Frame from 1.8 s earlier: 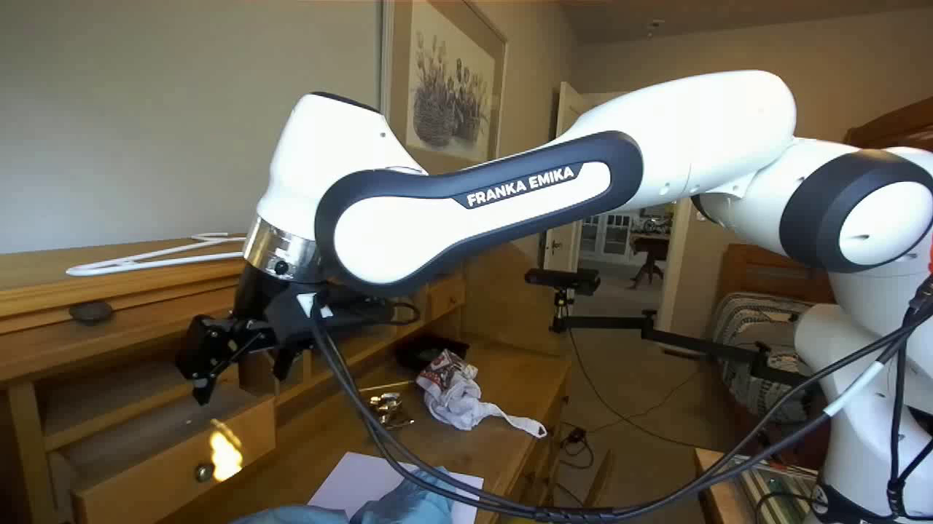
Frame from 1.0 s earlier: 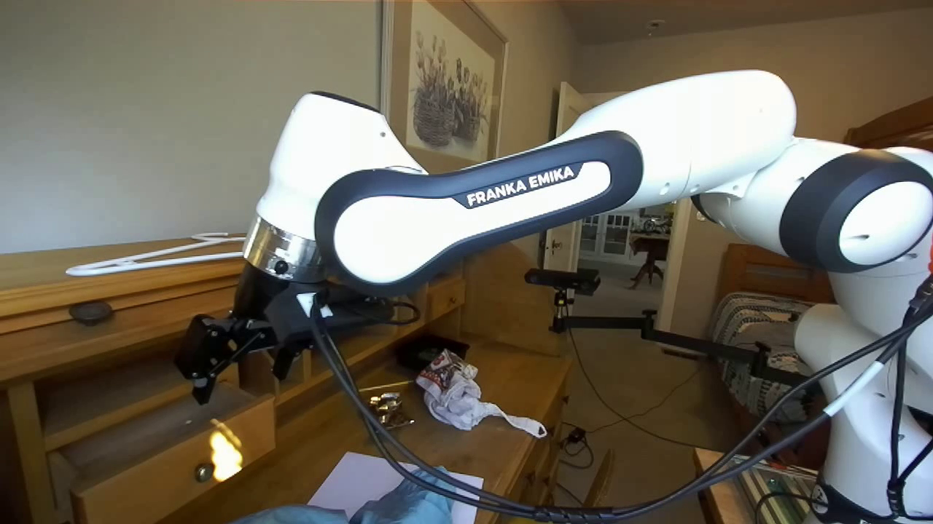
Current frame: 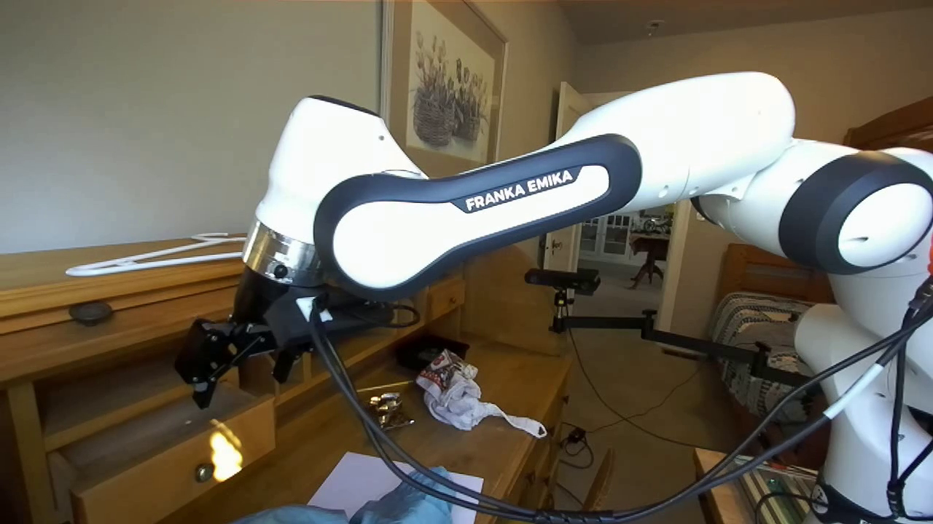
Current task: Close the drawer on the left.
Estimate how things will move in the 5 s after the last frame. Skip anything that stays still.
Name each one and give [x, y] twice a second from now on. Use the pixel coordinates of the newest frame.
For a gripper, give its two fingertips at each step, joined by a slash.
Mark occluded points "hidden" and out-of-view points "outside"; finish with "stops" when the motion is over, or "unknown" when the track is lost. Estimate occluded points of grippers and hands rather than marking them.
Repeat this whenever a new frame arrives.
gripper: [278, 376]/[206, 397] [294, 384]/[225, 417] [337, 363]/[275, 402] [343, 357]/[279, 395] [294, 351]/[217, 382] [245, 332]/[155, 350] [303, 402]/[224, 438] [341, 418]/[270, 452] [326, 432]/[254, 466] [295, 438]/[221, 472] [271, 440]/[199, 476]

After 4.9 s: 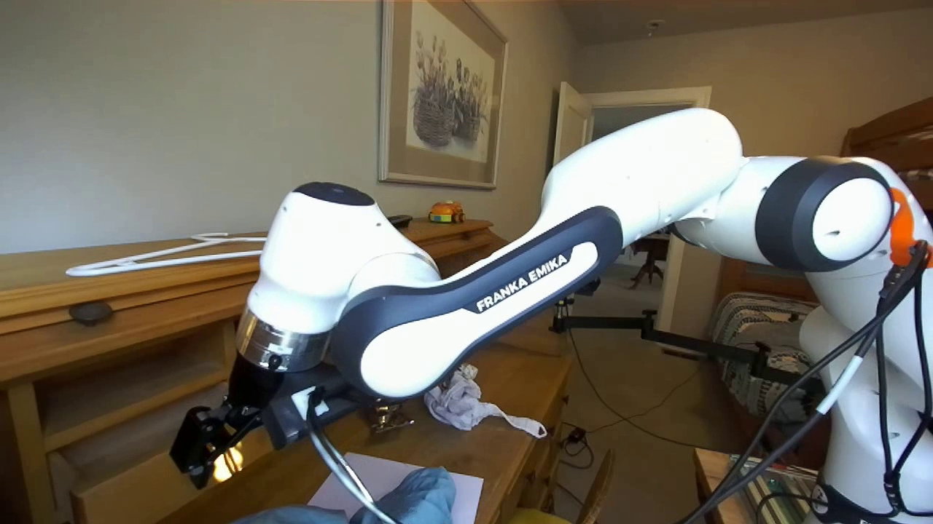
small wooden drawer with knob: [165, 456] [165, 456] [165, 456] [164, 455] [159, 455] [152, 453] [146, 450] stops
gripper: [274, 440]/[202, 475] [258, 444]/[186, 483] [263, 438]/[194, 476] [260, 444]/[191, 482] [251, 448]/[179, 487] [239, 413]/[168, 443] [237, 406]/[168, 435] [228, 406]/[159, 436] [221, 405]/[153, 436] [222, 400]/[149, 433] [272, 368]/[201, 411]

